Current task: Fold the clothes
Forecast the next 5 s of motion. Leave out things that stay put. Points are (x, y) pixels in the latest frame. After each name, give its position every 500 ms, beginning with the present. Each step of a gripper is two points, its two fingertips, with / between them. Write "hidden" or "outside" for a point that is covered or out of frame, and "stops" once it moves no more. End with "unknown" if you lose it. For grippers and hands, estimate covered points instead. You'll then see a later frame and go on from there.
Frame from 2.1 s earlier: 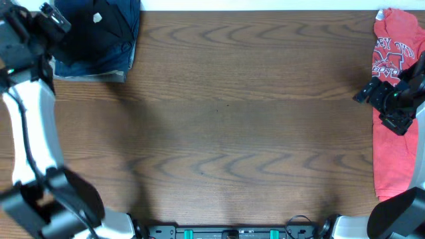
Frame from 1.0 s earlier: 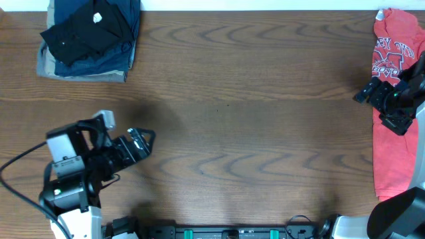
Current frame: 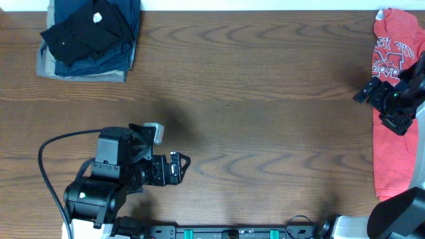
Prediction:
robot's left gripper: (161, 158)/(190, 161) (159, 163)/(188, 165) (160, 149)/(190, 155) (151, 140)/(182, 157) (140, 132)/(175, 150) (131, 127)/(167, 140) (114, 135)/(149, 135) stops

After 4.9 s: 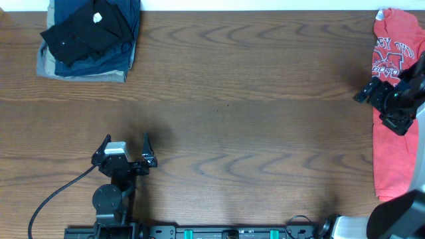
robot's right gripper: (356, 97)/(383, 120) (337, 92)/(372, 108) (333, 127)/(374, 131) (332, 151)/(372, 148) (307, 143)/(339, 140) (299, 134)/(329, 131) (296, 137)/(328, 133) stops

